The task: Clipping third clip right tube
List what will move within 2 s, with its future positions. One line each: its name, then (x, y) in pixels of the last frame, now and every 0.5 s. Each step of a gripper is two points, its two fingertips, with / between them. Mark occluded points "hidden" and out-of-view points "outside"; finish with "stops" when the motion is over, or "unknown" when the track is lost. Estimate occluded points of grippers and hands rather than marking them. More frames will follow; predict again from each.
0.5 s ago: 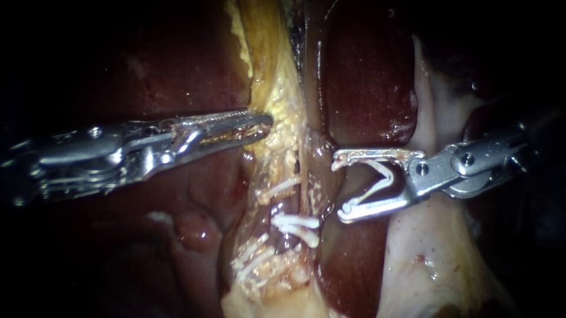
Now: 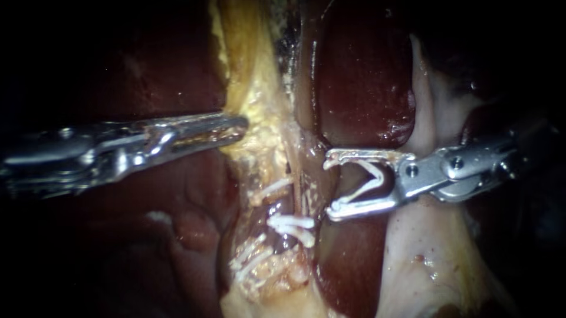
white surgical clip: (356, 184) (315, 193) (281, 201) (267, 203) (263, 191)
yellowish gallbladder: (252, 75) (216, 79) (207, 80) stops
left gripper: (248, 122)/(245, 134) (178, 116)/(175, 130) (162, 116)/(160, 130) stops
right gripper: (326, 155)/(329, 215) (288, 171)/(288, 218) (256, 180)/(254, 224) (240, 184)/(242, 225) (236, 173)/(236, 209)

